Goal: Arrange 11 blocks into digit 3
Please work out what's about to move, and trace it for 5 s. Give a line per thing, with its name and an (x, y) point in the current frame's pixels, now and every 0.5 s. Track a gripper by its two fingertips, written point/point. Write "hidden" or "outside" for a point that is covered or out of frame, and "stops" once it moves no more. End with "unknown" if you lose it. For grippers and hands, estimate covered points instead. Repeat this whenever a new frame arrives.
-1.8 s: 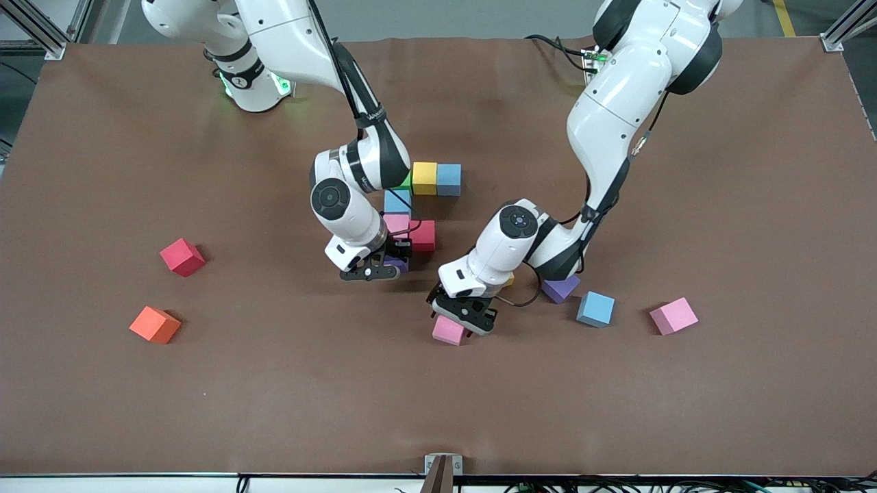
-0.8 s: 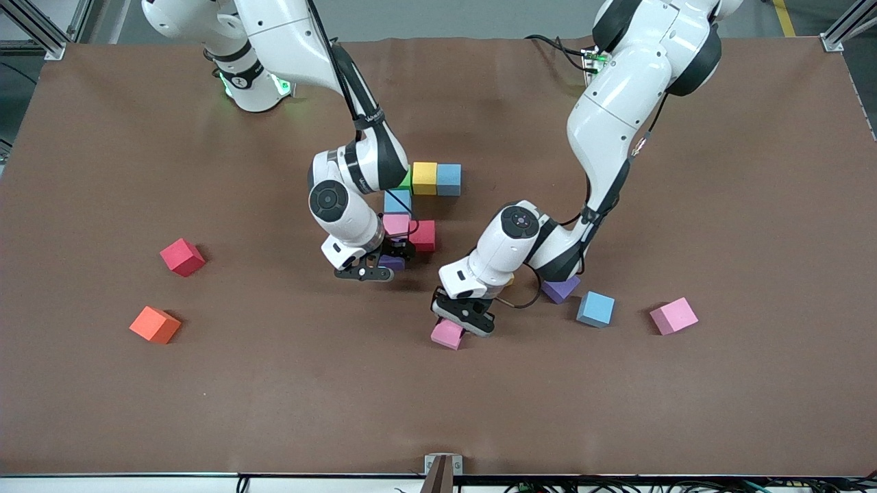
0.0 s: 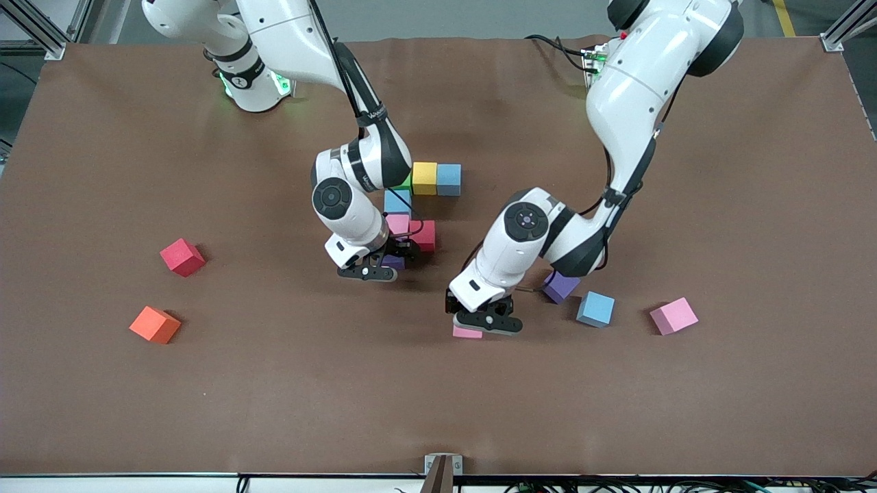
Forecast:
pink block: (467, 323) (474, 299) (473, 287) (469, 263) (463, 246) (464, 239) (464, 235) (462, 235) (461, 237) stops
robot's left gripper: (457, 319)/(479, 323) (462, 299)/(480, 286) (473, 297)/(480, 277) (473, 274)/(476, 253) (463, 249)/(467, 228) (465, 250)/(469, 229) (458, 243)/(463, 223) (457, 244)/(462, 225) (457, 250)/(459, 230) (455, 253)/(456, 233) (451, 255)/(453, 235)
robot's right gripper: (378, 256)/(412, 258) (378, 257)/(412, 259) (369, 262)/(404, 264) (303, 282)/(340, 281) (205, 290)/(244, 284) (141, 281)/(176, 266) (149, 264)/(175, 241) (163, 262)/(188, 239) (160, 266)/(188, 244) (163, 266)/(191, 245) (174, 266)/(198, 248)

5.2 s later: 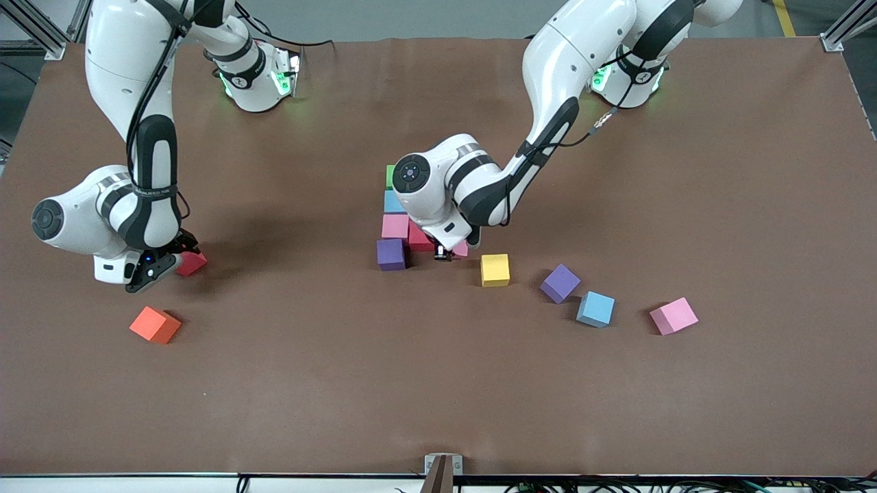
red block: (189, 260) (192, 268) (218, 283) (274, 292) (323, 293) (341, 300) (361, 300) (371, 299) (379, 297) (385, 295) (389, 292)
robot's right gripper: (175, 266)/(196, 250) (178, 274)/(198, 262) (206, 291)/(228, 282) (260, 296)/(284, 294) (310, 294)/(332, 298) (324, 298)/(345, 306) (349, 297)/(369, 306) (360, 296)/(381, 303) (367, 298)/(389, 302) (372, 295)/(394, 298) (374, 293)/(397, 295)

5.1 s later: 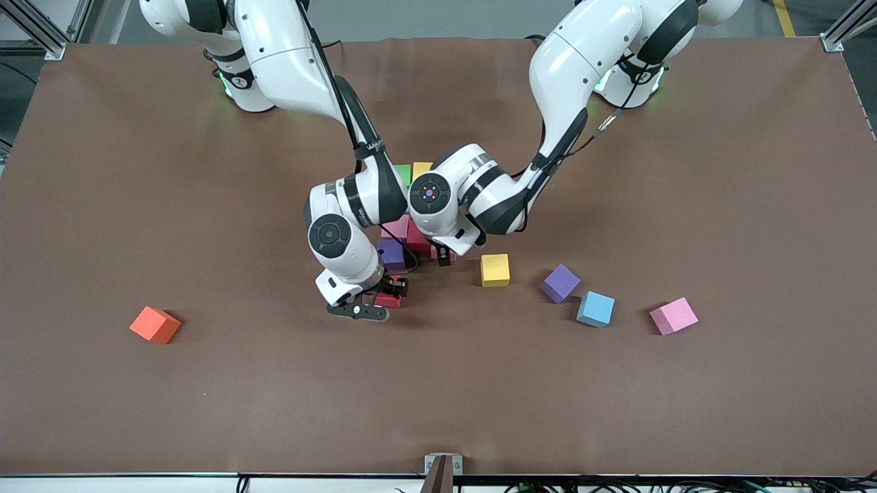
robot's left gripper: (446, 256)/(442, 222) (443, 254)/(439, 220) (443, 256)/(439, 221) (444, 256)/(439, 221) (465, 266)/(463, 230) (509, 299)/(513, 261) (519, 306)/(532, 270) (495, 292)/(525, 268) (485, 279)/(523, 267) (485, 277)/(520, 268) (475, 271)/(510, 266)
robot's right gripper: (375, 293)/(397, 295) (368, 296)/(390, 299) (364, 298)/(386, 301) (368, 296)/(390, 299) (374, 292)/(397, 294) (380, 287)/(402, 289) (379, 286)/(402, 287) (378, 281)/(399, 282) (370, 282)/(401, 284) (365, 285)/(401, 287) (331, 294)/(368, 300)

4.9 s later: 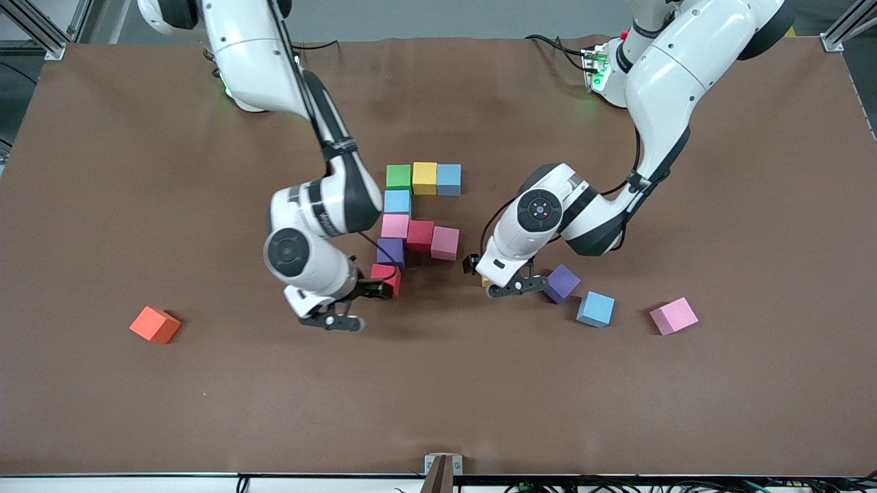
yellow block: (495, 270) (495, 270) (495, 270) (496, 273) (495, 280) (499, 296) (508, 312) (497, 314) (472, 309) (445, 302) (429, 289)
robot's left gripper: (474, 272)/(510, 266) (479, 272)/(514, 266) (480, 271)/(515, 265) (479, 269)/(512, 264) (483, 270)/(505, 266) (483, 296)/(503, 286) (499, 316)/(510, 297) (498, 328)/(501, 305) (462, 325)/(463, 302) (432, 312)/(435, 290) (416, 295)/(423, 276)
robot's right gripper: (345, 292)/(382, 296) (246, 310)/(286, 317) (117, 297)/(166, 297) (56, 272)/(107, 272) (55, 238)/(107, 234) (41, 217)/(94, 214) (46, 215)/(97, 211) (49, 209)/(100, 207) (43, 192)/(97, 187) (44, 181)/(98, 176) (22, 173)/(80, 169)

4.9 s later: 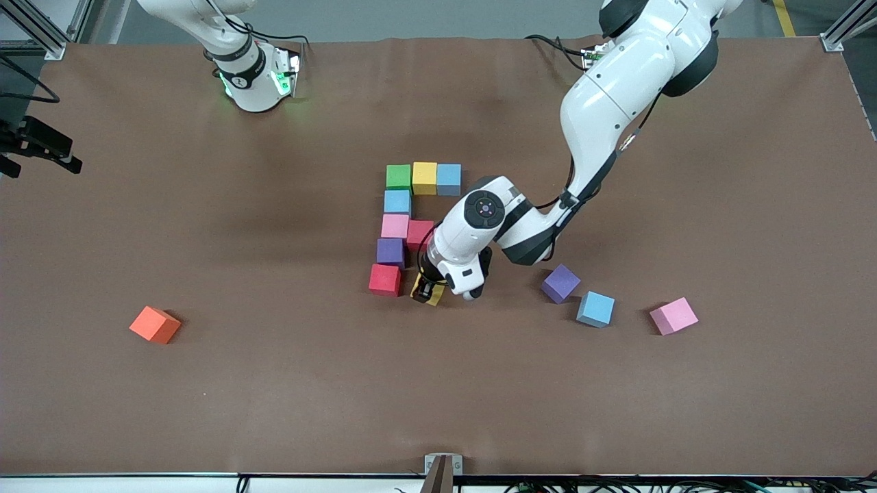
robot's left gripper: (417, 296)/(424, 276) (417, 296)/(425, 277) (416, 297)/(424, 278) (416, 302)/(422, 282) (419, 315)/(420, 294) (418, 320)/(417, 299) (410, 313)/(410, 291) (411, 307)/(412, 286) stops
robot's right gripper: (22, 173)/(79, 169) (26, 175)/(83, 171) (29, 173)/(86, 169) (31, 169)/(86, 165) (14, 160)/(72, 157) (11, 158)/(68, 156) (6, 151)/(64, 149) outside/(53, 148) stops

